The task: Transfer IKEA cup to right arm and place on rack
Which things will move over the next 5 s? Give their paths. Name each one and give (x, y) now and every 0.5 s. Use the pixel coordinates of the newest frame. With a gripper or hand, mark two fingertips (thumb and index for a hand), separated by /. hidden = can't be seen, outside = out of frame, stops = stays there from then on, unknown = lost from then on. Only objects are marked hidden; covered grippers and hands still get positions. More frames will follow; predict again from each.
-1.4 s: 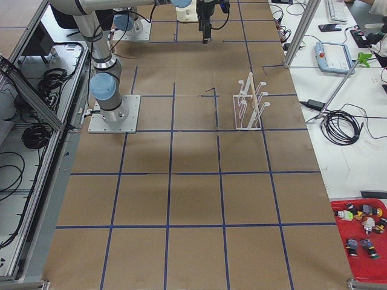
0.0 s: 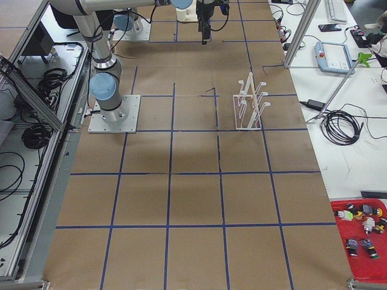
operator's hand: (369, 29)/(365, 27) (369, 31)/(365, 30) (369, 33)/(365, 33) stops
robot's left gripper: outside outside outside outside outside/(202, 3) (200, 5)/(201, 11) (201, 8)/(202, 14) (201, 10)/(202, 15) (201, 13)/(201, 14) (202, 7)/(202, 7) outside

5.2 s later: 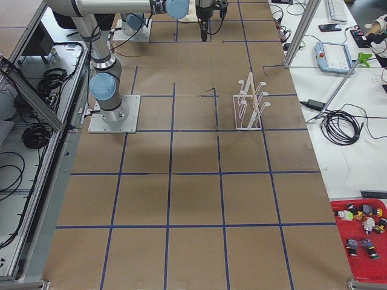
light blue cup: hidden hidden hidden (240, 0) (233, 3) (224, 8) (219, 14) stops
robot's left gripper: outside outside outside outside (226, 3)/(226, 3) (217, 7)/(217, 7) (212, 13)/(212, 13) stops
robot's right gripper: (204, 29)/(204, 41) (209, 26)/(206, 41) (207, 10)/(202, 28) (207, 5)/(201, 23) (218, 9)/(212, 26) (223, 11)/(217, 27) (221, 12)/(215, 29) (223, 16)/(216, 32) (223, 17)/(216, 32) (225, 14)/(218, 29) (227, 10)/(220, 26)

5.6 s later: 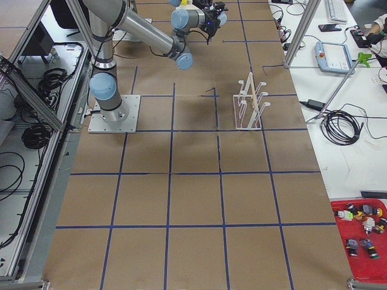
light blue cup: (220, 16) (220, 16) (220, 16) (219, 16) (219, 15) (219, 15) (219, 15) (228, 19) (238, 23) (250, 31) (267, 49)
robot's left gripper: (212, 14)/(211, 14) (212, 14)/(211, 14) (212, 14)/(211, 14) (212, 13)/(211, 13) (214, 12)/(210, 12) (219, 7)/(210, 8) outside outside outside outside outside
robot's right gripper: (228, 11)/(220, 26) (228, 12)/(221, 25) (227, 12)/(222, 23) (227, 12)/(222, 23) (227, 12)/(222, 23) (227, 12)/(222, 22) (227, 12)/(223, 22) (234, 16)/(229, 26) (248, 19)/(245, 31) (262, 27)/(264, 40) (278, 45)/(281, 54)

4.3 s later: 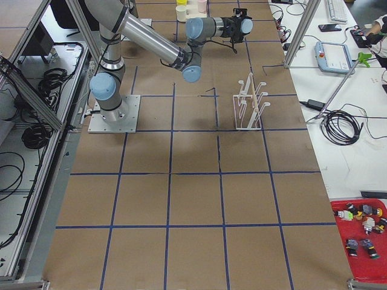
light blue cup: (244, 25) (261, 43) (273, 58) (271, 67) (268, 74) (264, 81) (261, 86) stops
robot's left gripper: outside outside outside outside outside outside/(183, 2) (182, 5)/(183, 11) (183, 10)/(184, 16) (184, 11)/(184, 17) (182, 15)/(183, 16) (183, 12)/(183, 12)
robot's right gripper: (257, 23)/(256, 36) (273, 40)/(276, 50) (282, 50)/(284, 60) (279, 61)/(282, 69) (276, 68)/(279, 76) (272, 72)/(274, 80) (270, 70)/(273, 82) (270, 68)/(274, 81) (270, 44)/(276, 57) (265, 19)/(265, 38) (254, 2)/(249, 21)

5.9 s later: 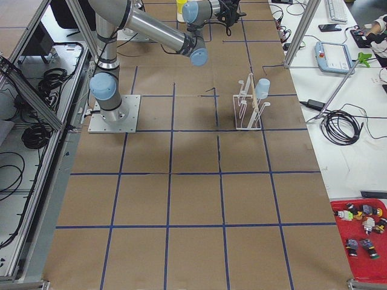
robot's left gripper: outside outside outside outside outside outside outside (219, 2)/(219, 2) stops
robot's right gripper: outside/(246, 14) outside/(246, 13) outside/(245, 13) outside/(245, 13) outside/(244, 17) (244, 1)/(238, 18) (234, 6)/(228, 22) (236, 4)/(229, 20) (239, 2)/(232, 18) (236, 4)/(229, 19) (234, 5)/(227, 19)

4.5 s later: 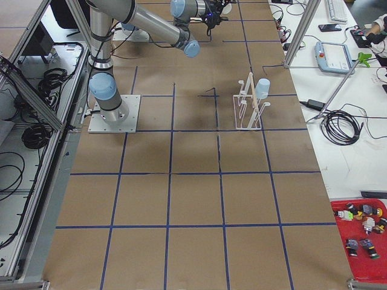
robot's right gripper: (236, 4)/(229, 19) (234, 5)/(227, 19) (233, 3)/(226, 17) (233, 0)/(225, 15) outside/(225, 14) (231, 1)/(224, 15) (232, 1)/(224, 15) outside/(225, 14) (232, 1)/(226, 12) stops

